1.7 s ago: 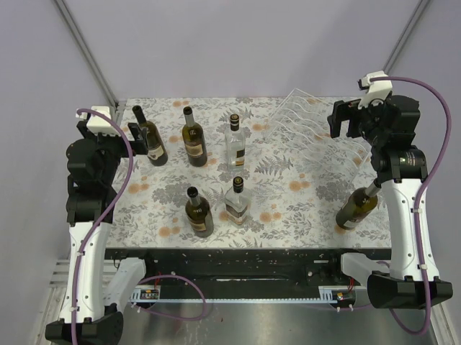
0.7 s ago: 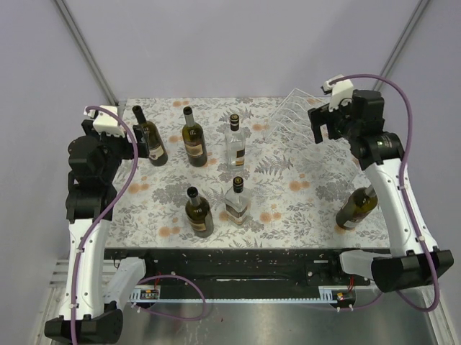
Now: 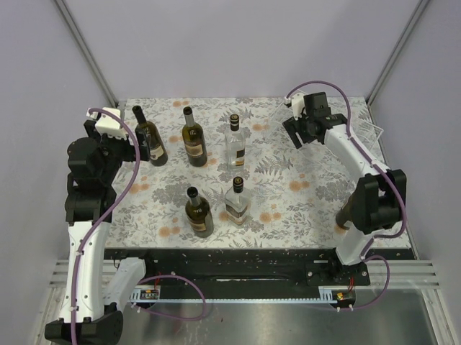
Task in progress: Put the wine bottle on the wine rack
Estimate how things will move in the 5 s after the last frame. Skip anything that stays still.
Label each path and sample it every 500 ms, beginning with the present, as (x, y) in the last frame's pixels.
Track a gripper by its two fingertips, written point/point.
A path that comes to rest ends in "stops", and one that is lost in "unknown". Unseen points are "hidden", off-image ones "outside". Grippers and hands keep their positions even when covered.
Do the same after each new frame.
squat clear glass bottle: (238, 203) (238, 203) (238, 203) (238, 203) (238, 203) (238, 203) (238, 203) (238, 203) (239, 200) (244, 188) (249, 177)
robot's left gripper: (119, 129)/(150, 135) (120, 132)/(151, 139) (123, 133)/(153, 140) (137, 128)/(165, 141) (172, 131)/(193, 155) (220, 156)/(233, 183) (235, 168)/(246, 189) (236, 177)/(244, 193) (241, 183)/(245, 190) (241, 184)/(244, 192) (249, 153)/(253, 163)
robot's right gripper: (296, 142)/(313, 131) (297, 140)/(301, 137) (290, 140)/(291, 139) (280, 149)/(286, 140) (278, 149)/(291, 135) (284, 139)/(302, 126) (290, 141)/(310, 128) (290, 143)/(310, 130) (290, 150)/(309, 137) (283, 164)/(299, 146) (272, 181)/(278, 158)

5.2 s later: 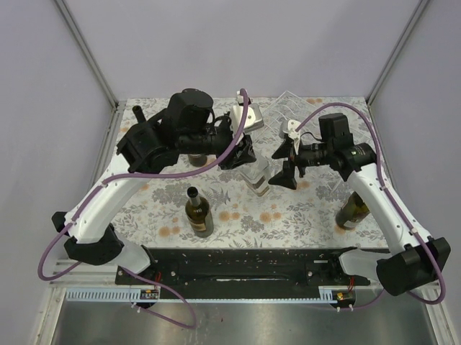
squat clear glass bottle: (254, 171) (254, 176) (255, 181) (255, 186) (253, 186) (253, 183) (253, 181) (253, 181) (251, 180) (252, 177) (258, 167)
robot's left gripper: (253, 148)/(256, 158) (257, 150)/(260, 160) (258, 151)/(261, 161) (262, 156)/(264, 165) (253, 160)/(255, 170) (241, 165)/(243, 175) (255, 155)/(257, 165) (261, 151)/(262, 161) (261, 153)/(262, 163) (259, 152)/(261, 161) (243, 146)/(247, 169)
robot's right gripper: (268, 182)/(272, 158) (263, 193)/(259, 168) (259, 206)/(250, 180) (259, 206)/(250, 185) (261, 206)/(253, 186) (265, 197)/(260, 177) (261, 199)/(254, 180) (258, 201)/(249, 182) (253, 200)/(239, 176) (250, 200)/(238, 182) (256, 194)/(247, 176)

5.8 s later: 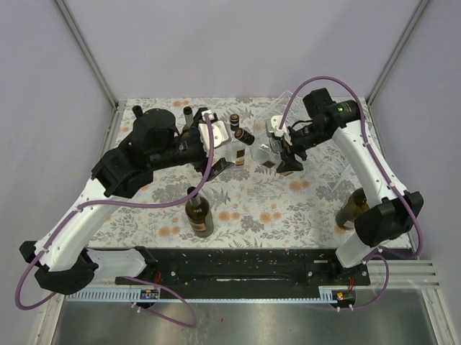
squat clear glass bottle: (267, 152) (279, 145) (293, 138) (309, 146) (324, 153) (323, 152) (319, 147) (312, 129) (304, 111) (304, 127) (307, 145)
robot's left gripper: (224, 132)/(235, 163) (214, 119)/(229, 150) (211, 107)/(228, 136) (215, 104)/(232, 132) (221, 97)/(237, 123) (219, 94)/(234, 118) (219, 93)/(233, 117) (219, 93)/(234, 117) (220, 93)/(234, 117) (220, 97)/(234, 120) (220, 100)/(234, 122)
robot's right gripper: (277, 171)/(274, 152) (297, 163)/(292, 141) (314, 140)/(305, 120) (334, 148)/(324, 131) (350, 158)/(340, 141) (349, 157)/(340, 140) (343, 153)/(334, 137) (338, 148)/(329, 132) (317, 116)/(310, 98) (319, 155)/(310, 138) (327, 150)/(318, 133)

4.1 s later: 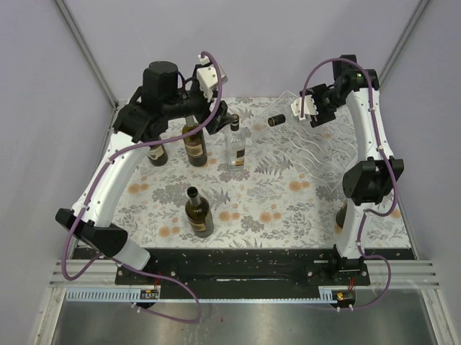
squat clear glass bottle: (302, 112) (305, 133) (309, 144) (310, 145) (311, 147) (311, 147) (311, 147) (312, 147) (314, 148) (317, 148) (320, 149)
robot's left gripper: (220, 95)/(234, 118) (219, 97)/(234, 120) (225, 105)/(238, 128) (263, 134)/(270, 158) (274, 142)/(280, 164) (279, 145)/(286, 165) (281, 154)/(286, 167) (284, 158)/(287, 164) (285, 160)/(289, 166) (287, 164)/(292, 169) (290, 168)/(296, 172)
robot's right gripper: (315, 119)/(308, 101) (320, 153)/(311, 136) (328, 149)/(320, 133) (329, 152)/(321, 135) (330, 152)/(321, 136) (330, 152)/(322, 136) (330, 152)/(321, 136) (331, 153)/(323, 136) (332, 154)/(324, 137) (335, 149)/(325, 126) (339, 147)/(329, 123)

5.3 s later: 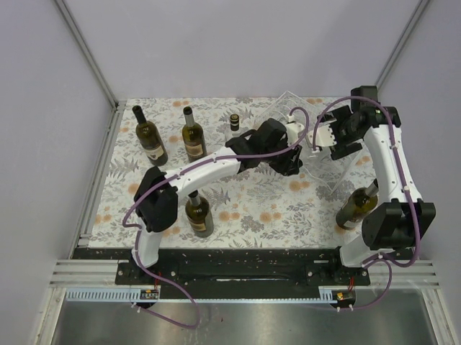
squat clear glass bottle: (321, 149) (325, 149) (329, 150) (331, 150) stops
robot's left gripper: (293, 168)/(298, 172) (298, 169)/(304, 173) (304, 171)/(310, 175) (304, 171)/(310, 176) (300, 174)/(312, 182) (299, 174)/(313, 185) (297, 167)/(314, 182) (293, 157)/(309, 176) (252, 124)/(268, 148) (214, 102)/(234, 118) (225, 114)/(243, 128)
robot's right gripper: (344, 145)/(335, 120) (353, 145)/(345, 119) (360, 145)/(353, 119) (362, 145)/(354, 119) (364, 143)/(357, 117) (365, 141)/(358, 114) (366, 140)/(359, 114) (365, 141)/(360, 113) (337, 134)/(347, 104) (290, 137)/(299, 109) (278, 141)/(286, 115)

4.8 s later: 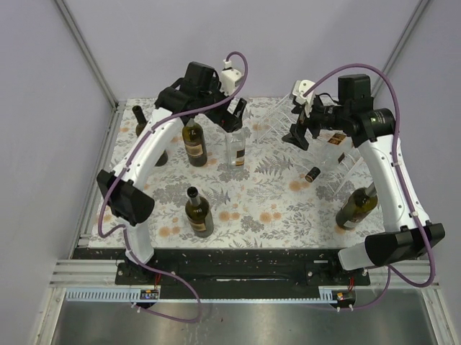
tall clear glass bottle: (236, 145) (236, 145) (236, 145) (236, 145) (238, 143) (240, 138) (242, 133) (244, 131) (247, 131) (254, 132) (263, 130)
robot's left gripper: (223, 110)/(241, 125) (228, 115)/(243, 128) (233, 121)/(243, 129) (236, 123)/(242, 127) (236, 123)/(241, 127) (235, 102)/(241, 106) (238, 103)/(244, 107) (241, 100)/(247, 104) (241, 106)/(247, 110) (234, 106)/(244, 119) (228, 99)/(245, 121)
robot's right gripper: (282, 139)/(291, 112) (277, 142)/(285, 116) (279, 144)/(288, 117) (281, 144)/(291, 119) (274, 143)/(286, 122) (262, 150)/(270, 131) (250, 161)/(254, 140) (245, 166)/(248, 146) (246, 167)/(248, 151) (262, 159)/(264, 141) (284, 153)/(288, 136)

